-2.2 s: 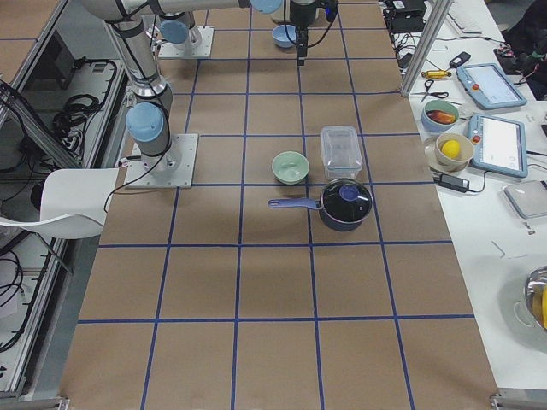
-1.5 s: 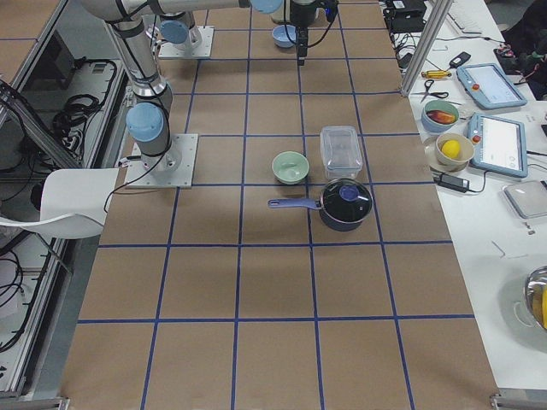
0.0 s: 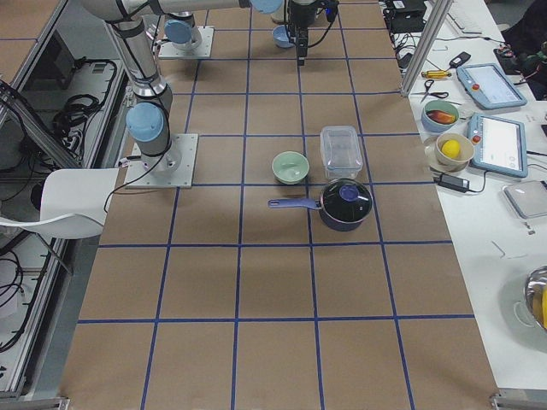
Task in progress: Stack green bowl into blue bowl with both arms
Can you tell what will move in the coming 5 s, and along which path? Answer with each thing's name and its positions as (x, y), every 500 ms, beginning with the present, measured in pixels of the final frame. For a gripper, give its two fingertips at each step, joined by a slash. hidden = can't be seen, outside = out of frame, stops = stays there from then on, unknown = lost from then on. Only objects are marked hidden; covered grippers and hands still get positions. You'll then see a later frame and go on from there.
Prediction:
blue bowl: (285, 36) (285, 36) (285, 36) (292, 43) (297, 53) (297, 78) (301, 80) (305, 82) stops
left gripper: (289, 36)/(291, 32) (288, 44)/(290, 39) (289, 43)/(290, 40) (295, 49)/(296, 46) (301, 59)/(301, 56) (299, 84)/(300, 82) (303, 82)/(303, 79) (306, 80)/(307, 75) outside outside outside
right gripper: (301, 66)/(302, 61) (301, 66)/(302, 61) (301, 66)/(302, 61) (301, 66)/(302, 61) (301, 66)/(302, 61) (302, 68)/(303, 63) (304, 75)/(305, 70) (306, 81)/(307, 76) (302, 116)/(303, 110) (297, 151)/(299, 145) (293, 185)/(295, 178)

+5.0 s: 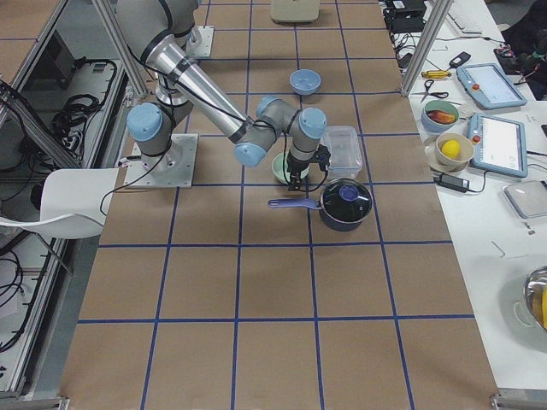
green bowl: (291, 167) (287, 167) (296, 142) (307, 111) (318, 82) (318, 74) (311, 77) (305, 80) stops
right gripper: (293, 185)/(295, 178) (291, 182)/(292, 178) (301, 156)/(301, 153) (313, 125)/(313, 122) (323, 95)/(323, 91) (322, 84)/(323, 80) (317, 85)/(318, 82) (311, 87)/(312, 84) (314, 79)/(315, 75) (317, 70)/(318, 66) (320, 63)/(321, 58)

